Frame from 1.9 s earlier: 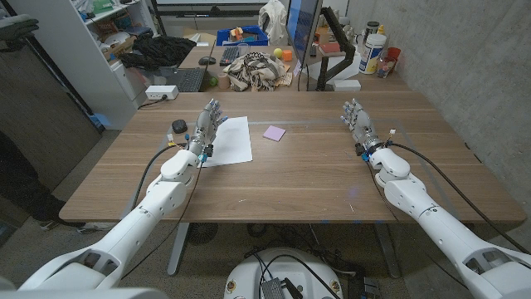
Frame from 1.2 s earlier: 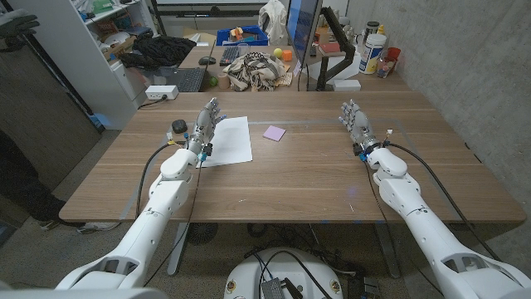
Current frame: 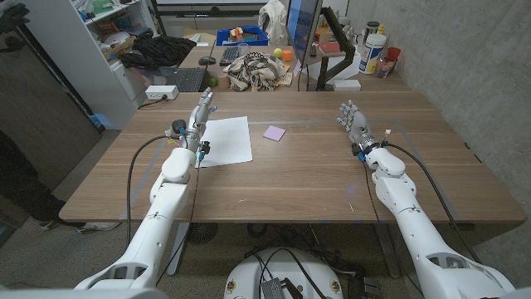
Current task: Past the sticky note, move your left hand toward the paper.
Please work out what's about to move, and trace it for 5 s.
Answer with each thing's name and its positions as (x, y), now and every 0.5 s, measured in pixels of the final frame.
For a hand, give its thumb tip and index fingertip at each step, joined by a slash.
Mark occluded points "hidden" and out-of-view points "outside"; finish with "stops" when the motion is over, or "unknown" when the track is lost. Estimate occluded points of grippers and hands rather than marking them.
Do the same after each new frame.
left robot hand: (217, 107)/(211, 88) (213, 96)/(208, 82) (212, 87)/(207, 76) (213, 85)/(207, 70) (215, 83)/(208, 66) (215, 83)/(209, 66) (215, 84)/(209, 66) (214, 85)/(209, 68) (213, 88)/(209, 72) (212, 91)/(210, 76) (213, 93)/(210, 79)

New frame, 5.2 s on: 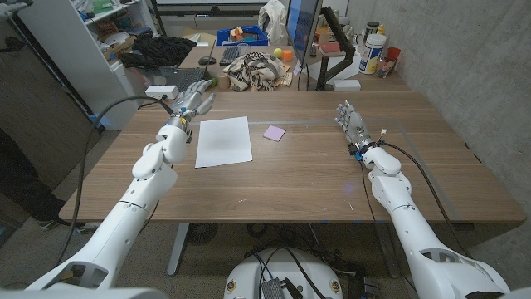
left robot hand: (214, 94)/(211, 81) (214, 98)/(211, 84) (215, 101)/(211, 88) (215, 105)/(212, 91) (215, 107)/(212, 94) (216, 110)/(214, 97) (217, 113)/(216, 100) (218, 115)/(218, 103) (219, 117)/(218, 105) (219, 120)/(218, 108) (220, 121)/(220, 110)

